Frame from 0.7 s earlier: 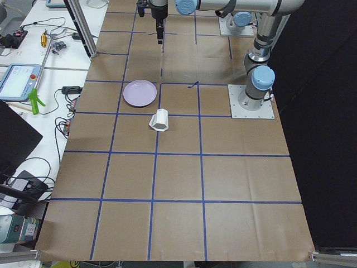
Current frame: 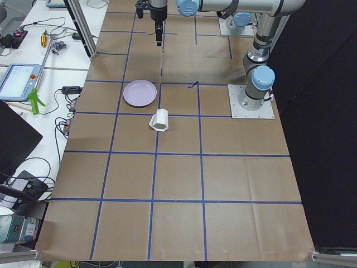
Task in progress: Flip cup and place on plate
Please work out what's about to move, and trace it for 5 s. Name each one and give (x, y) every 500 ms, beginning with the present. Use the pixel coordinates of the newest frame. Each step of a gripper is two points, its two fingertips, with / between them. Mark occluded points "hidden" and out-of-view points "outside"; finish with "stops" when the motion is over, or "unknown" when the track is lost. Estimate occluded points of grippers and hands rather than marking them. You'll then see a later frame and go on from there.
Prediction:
white faceted cup: (160, 121) (160, 121) (160, 121) (160, 121) hidden hidden hidden hidden (150, 99) (139, 89) (137, 86)
black robot gripper: (159, 46)/(159, 44) (156, 75)/(157, 71) (153, 103)/(154, 99) (153, 120)/(154, 115) (155, 124)/(156, 119) (157, 126)/(158, 122) (159, 126)/(159, 123) (155, 116)/(155, 112) (149, 104)/(150, 100) (139, 88)/(140, 86) (137, 82)/(137, 80)

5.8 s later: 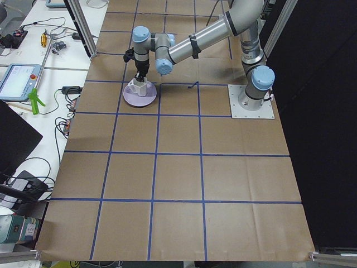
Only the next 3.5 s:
black robot gripper: (139, 82)/(140, 79) (140, 87)/(138, 83) (143, 75)/(140, 70) (149, 57)/(146, 53) (157, 44)/(154, 40) (162, 43)/(161, 39) (167, 42)/(166, 40) (169, 45)/(168, 41)

